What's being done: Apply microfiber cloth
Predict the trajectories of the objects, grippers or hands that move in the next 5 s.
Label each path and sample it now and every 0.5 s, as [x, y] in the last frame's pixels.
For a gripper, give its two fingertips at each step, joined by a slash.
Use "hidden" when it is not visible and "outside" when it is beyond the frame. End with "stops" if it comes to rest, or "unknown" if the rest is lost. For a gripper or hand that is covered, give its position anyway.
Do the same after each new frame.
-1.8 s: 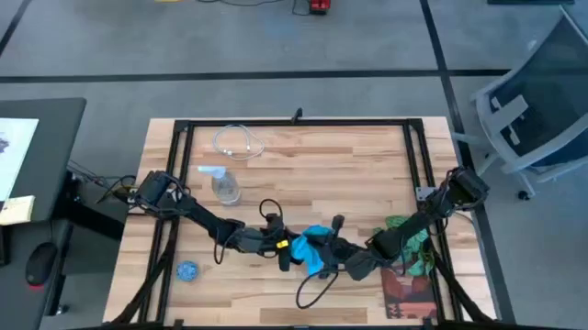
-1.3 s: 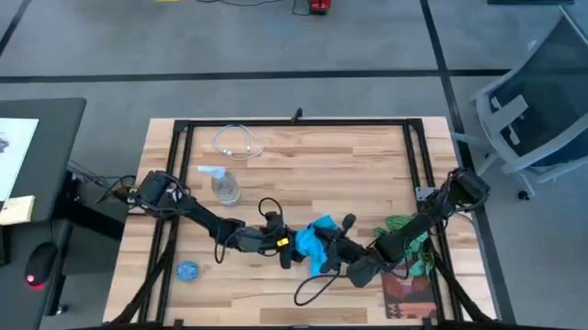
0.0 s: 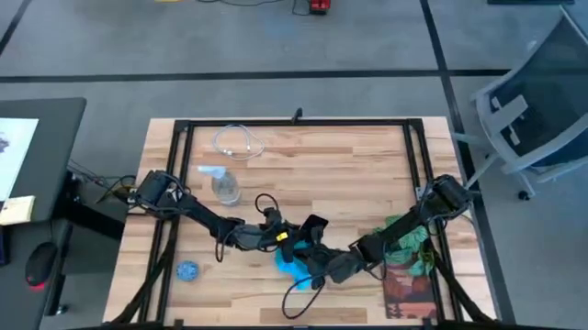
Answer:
blue microfiber cloth: [296, 266] [297, 268] [298, 269] [292, 264] [302, 260] [294, 265] [299, 265] [298, 267] [305, 265] stops
right gripper: [294, 250]/[292, 254] [297, 253]/[295, 257] [298, 255]/[296, 258] [293, 249]/[291, 253] [307, 243]/[305, 247] [296, 250]/[294, 254] [302, 250]/[300, 253] [301, 251]/[299, 255] [307, 247]/[305, 251] [311, 246]/[309, 249] [309, 250]/[307, 254]

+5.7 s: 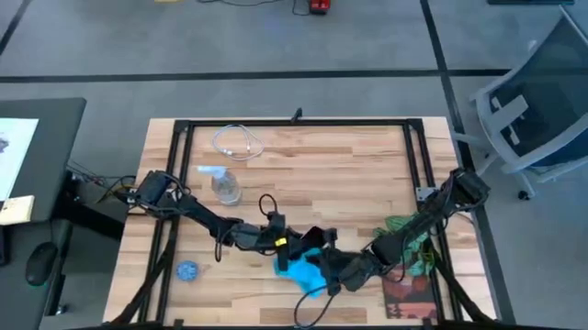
blue microfiber cloth: [302, 270] [300, 268] [308, 264] [315, 263] [324, 256] [339, 240] [331, 249] [324, 258] [326, 259] [318, 263] [314, 261]
pink smartphone: [310, 242] [308, 241] [309, 242] [311, 243] [311, 245] [309, 249] hidden hidden [299, 236] [289, 228] [279, 240]
left gripper: [308, 240]/[308, 245] [307, 240]/[307, 245] [308, 241]/[308, 245] [309, 242]/[309, 246] [309, 244]/[309, 248] [310, 246]/[309, 251] [316, 248]/[314, 253] [318, 249]/[317, 254] [307, 242]/[308, 246] [290, 227]/[291, 231] [280, 238]/[278, 243]
right gripper: [307, 257]/[305, 260] [304, 253]/[302, 257] [313, 247]/[311, 251] [320, 247]/[318, 250] [329, 244]/[326, 247] [343, 235]/[341, 238] [328, 234]/[326, 238] [322, 234]/[320, 238] [334, 240]/[333, 243] [324, 244]/[322, 250] [313, 250]/[311, 255]

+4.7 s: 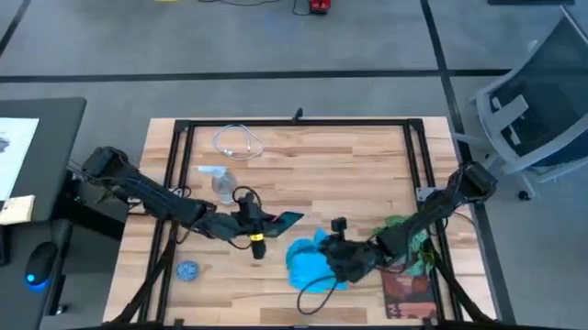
pink smartphone: [283, 224] [277, 250] [275, 254] [278, 259] [290, 254] [300, 242] [302, 247] [304, 250] [301, 244] [273, 250] [232, 275]
left gripper: [283, 222]/[284, 226] [277, 249]/[275, 254] [277, 251]/[274, 256] [284, 250]/[277, 260] [287, 238]/[283, 251] [292, 233]/[289, 245] [299, 229]/[297, 242] [304, 232]/[303, 243] [304, 236]/[304, 243] [271, 248]/[273, 254] [229, 277]/[231, 283]
right gripper: [317, 243]/[315, 250] [310, 254]/[308, 258] [287, 242]/[283, 255] [281, 250]/[280, 258] [291, 247]/[292, 253] [304, 241]/[304, 245] [305, 244]/[305, 249] [307, 248]/[307, 253] [309, 241]/[311, 254] [298, 224]/[301, 245] [260, 194]/[260, 216]

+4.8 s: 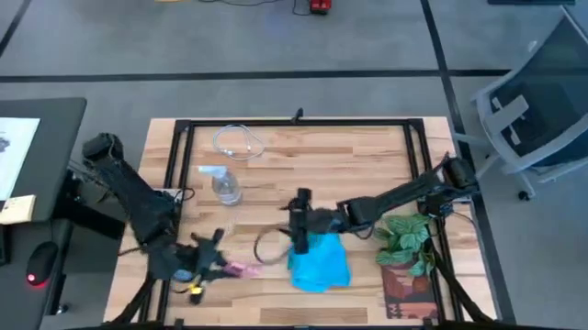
pink smartphone: [239, 270] [222, 283] [222, 287] [224, 286] [228, 265] [233, 238] [239, 220] [246, 214] [252, 209] [267, 203] [279, 197]
clear spray bottle: [224, 185] [224, 185] [224, 185] [224, 184] [250, 199] [281, 218] [300, 230] [298, 231] stops
left gripper: [236, 270]/[238, 277] [219, 286]/[220, 292] [218, 292]/[220, 298] [221, 290]/[223, 296] [228, 267]/[231, 272] [235, 239]/[240, 242] [242, 221]/[247, 223] [247, 217]/[252, 219] [252, 213]/[257, 215] [267, 206]/[272, 208] [281, 198]/[284, 201]
right gripper: [277, 209]/[277, 230] [235, 172]/[235, 196] [216, 164]/[215, 185] [215, 166]/[214, 179] [243, 183]/[241, 194] [279, 203]/[275, 214] [301, 215]/[296, 227] [302, 217]/[299, 230] [304, 220]/[302, 234] [308, 223]/[306, 244] [306, 218]/[305, 245]

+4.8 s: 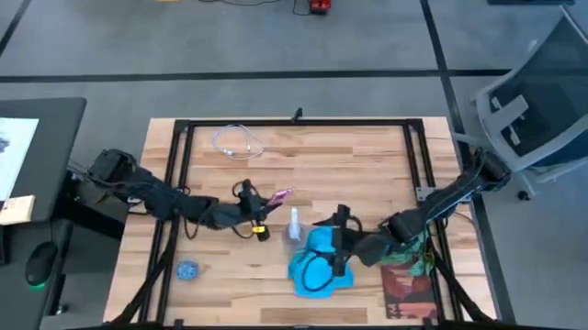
blue microfiber cloth: [320, 264] [320, 264] [320, 264] [320, 264] [321, 265] [325, 267] [329, 270] stops
pink smartphone: [277, 200] [280, 192] [282, 190] [284, 189] [283, 191] [276, 198] [269, 205] [268, 211] [278, 216] [288, 222] [289, 223]
clear spray bottle: [295, 234] [295, 234] [295, 234] [295, 234] [297, 234] [301, 236] [305, 238] [314, 232] [331, 216] [348, 199] [352, 197]
left gripper: [278, 201]/[282, 204] [284, 194]/[286, 198] [285, 196]/[287, 197] [287, 197]/[289, 196] [285, 201]/[287, 199] [278, 210]/[280, 207] [271, 218]/[272, 215] [270, 225]/[272, 222] [280, 229]/[282, 226] [290, 234]/[292, 231] [292, 235]/[294, 232]
right gripper: [311, 225]/[310, 251] [298, 209]/[299, 236] [297, 212]/[298, 236] [297, 215]/[297, 236] [300, 217]/[300, 238] [308, 220]/[309, 243] [316, 223]/[317, 248] [325, 218]/[326, 242] [335, 201]/[333, 219] [346, 185]/[341, 195] [351, 180]/[345, 191]

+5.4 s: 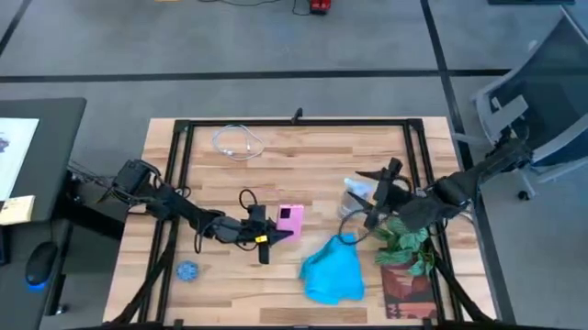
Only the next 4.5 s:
blue microfiber cloth: [333, 270] [332, 270] [315, 249] [291, 229] [287, 255] [293, 257] [293, 256] [292, 255] [285, 253] [283, 250]
pink smartphone: [289, 223] [281, 219] [273, 215] [267, 213] [266, 217] [267, 222] [276, 237] [290, 244] [288, 243] [291, 234]
clear spray bottle: [354, 199] [354, 200] [353, 199] [353, 195] [354, 188] stops
left gripper: [292, 235]/[294, 232] [285, 231]/[286, 228] [277, 226]/[279, 224] [271, 226]/[273, 223] [270, 230]/[272, 227] [270, 235]/[272, 232] [276, 247]/[277, 246] [287, 248]/[288, 252] [286, 244]/[288, 247] [288, 235]/[290, 238]
right gripper: [355, 172]/[346, 192] [338, 234]/[337, 252] [300, 236]/[299, 241] [280, 218]/[280, 223] [278, 246]/[279, 250] [279, 236]/[279, 248] [294, 228]/[295, 245] [320, 244]/[320, 259] [322, 247]/[322, 261] [328, 248]/[327, 262]

